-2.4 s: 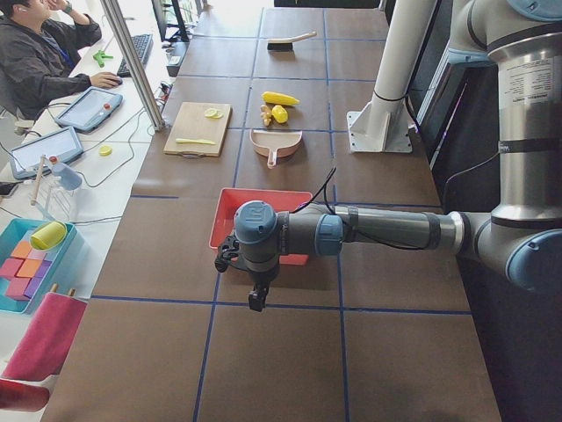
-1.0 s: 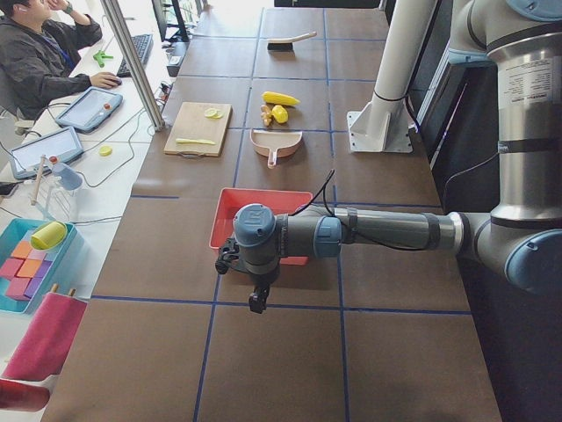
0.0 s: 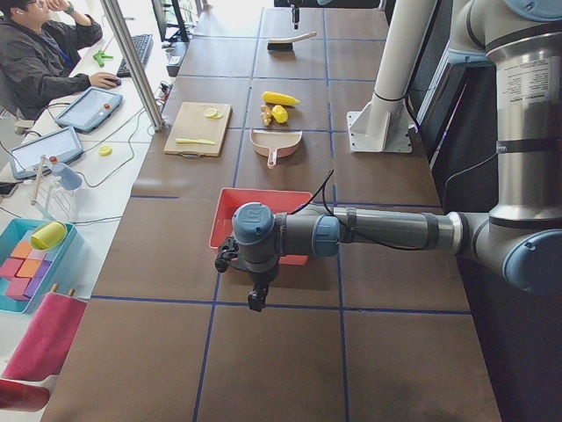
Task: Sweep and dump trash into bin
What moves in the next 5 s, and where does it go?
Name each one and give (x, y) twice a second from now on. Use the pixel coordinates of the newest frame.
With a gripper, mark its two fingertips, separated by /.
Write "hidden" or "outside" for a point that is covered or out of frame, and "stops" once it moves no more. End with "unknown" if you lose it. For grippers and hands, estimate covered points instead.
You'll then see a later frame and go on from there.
robot's left gripper: (262, 305)/(273, 275) (262, 304)/(273, 274) (261, 303)/(272, 274) (261, 304)/(273, 274) (258, 300)/(270, 271) (231, 280)/(246, 253) (211, 253)/(232, 231) (209, 196)/(234, 185) (228, 160)/(252, 153) (249, 145)/(271, 141) (255, 148)/(278, 147)
robot's right gripper: (300, 35)/(298, 28) (304, 42)/(302, 35) (302, 44)/(300, 39) stops

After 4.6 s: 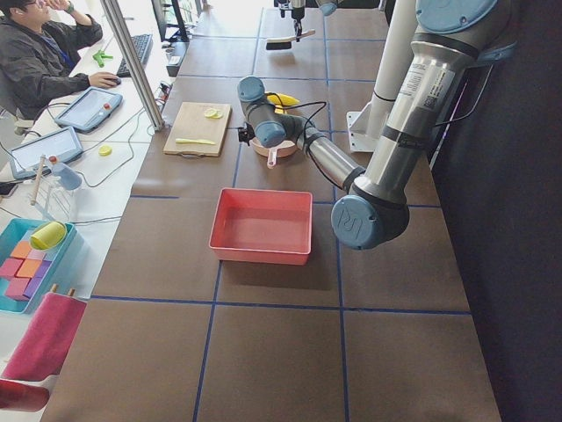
beige hand brush with black bristles: (285, 41) (286, 41) (286, 41) (287, 41) (287, 41) (287, 41) (287, 41) (288, 41) (288, 43) (287, 49) (286, 56)
robot's left gripper: (250, 145)/(273, 142) (256, 148)/(278, 147) (258, 151)/(280, 151) (261, 158)/(282, 158) (266, 163)/(286, 162) (267, 165)/(283, 164) (270, 164)/(279, 164) (270, 162)/(277, 162) stops
robot's right gripper: (300, 44)/(300, 42) (301, 44)/(300, 42) (301, 44)/(300, 41) (302, 43)/(301, 41) (302, 43)/(301, 41) (302, 43)/(302, 41) (303, 43)/(302, 41) (303, 43)/(302, 41) (303, 43)/(302, 41) (302, 44)/(301, 42) (301, 55)/(301, 53)

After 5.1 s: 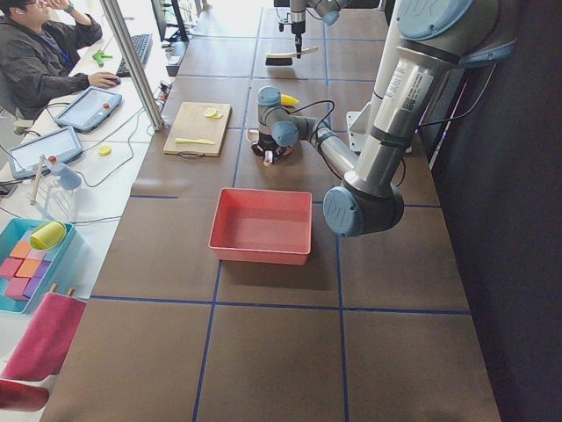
beige hand brush with black bristles: (285, 57) (288, 71) (290, 84) (292, 96) (292, 104) (291, 113) (289, 115) (288, 118) (287, 119) stops
yellow toy corn cob: (280, 98) (280, 100) (281, 102) (281, 104) (275, 112) (269, 121) (266, 123) (263, 126) stops
robot's right gripper: (301, 61)/(301, 59) (303, 81)/(304, 79) (301, 93)/(302, 90) (303, 102)/(304, 100) (306, 108)/(306, 105) (303, 115)/(304, 112) (301, 118)/(302, 116) (299, 121)/(300, 119) (299, 122)/(300, 119) (298, 124)/(299, 121) (298, 128)/(299, 125)

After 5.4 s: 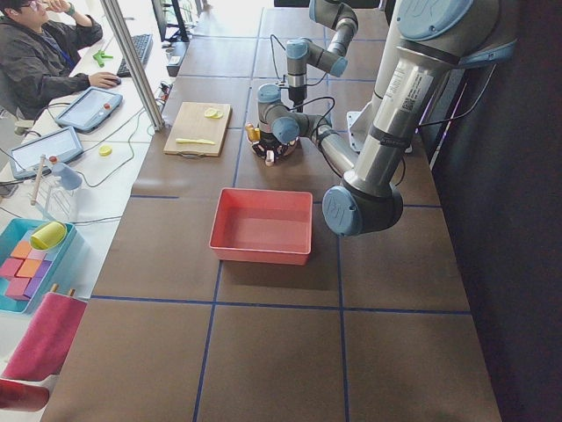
beige hand brush with black bristles: (287, 124) (288, 123) (289, 118) (290, 110) (291, 103) (290, 101) (289, 99) stops
beige dustpan: (271, 142) (271, 142) (271, 142) (271, 142) (271, 142) (269, 137) (266, 131) (261, 124) (251, 133) (241, 147) (232, 165)
yellow toy corn cob: (263, 131) (263, 132) (263, 132) (263, 132) (263, 132) (261, 127) (258, 121) (255, 113) (244, 123) (231, 136) (224, 155)
yellow toy potato: hidden hidden hidden hidden hidden hidden hidden (274, 119) (263, 133) (250, 150) (238, 172)
tan toy ginger root: (253, 133) (253, 133) (253, 134) (253, 134) (253, 134) (251, 130) (248, 124) (240, 116) (227, 124) (212, 137) (200, 155)
robot's left gripper: (267, 163)/(275, 163) (267, 163)/(275, 163) (267, 163)/(275, 163) (267, 163)/(275, 164) (267, 163)/(274, 163) (266, 160)/(274, 160) (265, 153)/(273, 152) (259, 148)/(267, 147) (254, 147)/(262, 146) (243, 166)/(253, 165) (224, 202)/(234, 202)
robot's right gripper: (299, 130)/(300, 127) (299, 130)/(300, 127) (302, 125)/(302, 122) (302, 118)/(303, 116) (300, 108)/(300, 105) (302, 104)/(302, 101) stops

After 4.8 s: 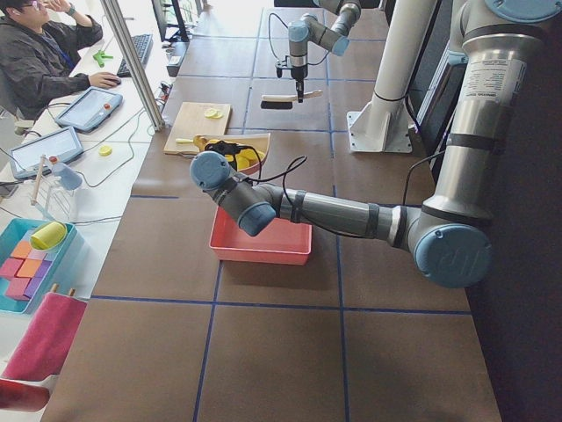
beige dustpan: (234, 156) (227, 183) (230, 200) (233, 216) (236, 227) (238, 233) (237, 230) (236, 226) (236, 225) (237, 228) (238, 231)
yellow toy corn cob: (223, 145) (227, 177) (228, 192) (229, 204) (231, 213) (235, 217) (237, 213) (239, 206) (248, 213) (260, 232) (269, 243)
yellow toy potato: (241, 162) (233, 193) (239, 206) (247, 217) (251, 225) (252, 230) hidden hidden hidden hidden hidden
tan toy ginger root: (202, 145) (196, 175) (199, 189) (204, 200) (208, 207) (212, 208) (213, 203) (213, 196) hidden hidden hidden
robot's left gripper: (229, 191)/(239, 191) (220, 222)/(231, 222) (223, 248)/(234, 248) (224, 256)/(234, 257) (224, 255)/(234, 257) (221, 259)/(231, 262) (218, 257)/(229, 261) (216, 250)/(226, 253) (217, 247)/(228, 249) (226, 248)/(237, 251) (223, 252)/(234, 255)

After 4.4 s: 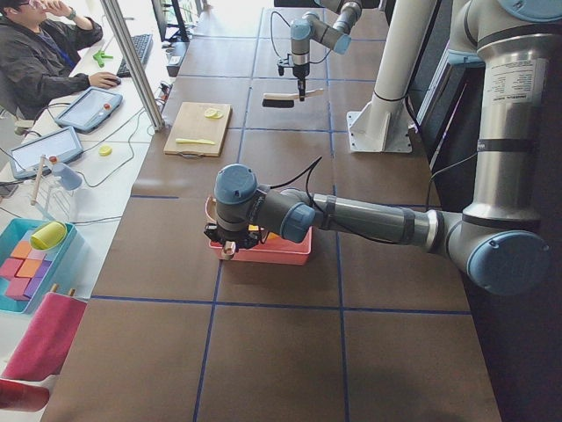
beige dustpan: (237, 228) (238, 230) (239, 229) (239, 220) (238, 210) (236, 192) (246, 165) (255, 141) (266, 141) (276, 142) (283, 143)
yellow toy corn cob: (259, 230) (268, 241) (274, 249) stops
yellow toy potato: hidden hidden (264, 221) (272, 218) (279, 214) stops
robot's left gripper: (226, 247)/(237, 250) (223, 252)/(234, 255) (225, 249)/(236, 252) (227, 248)/(238, 252) (227, 231)/(239, 233) (233, 213)/(244, 211) (236, 183)/(246, 180) (255, 158)/(264, 156) (270, 149)/(278, 149) (277, 154)/(284, 154) (277, 159)/(286, 160)

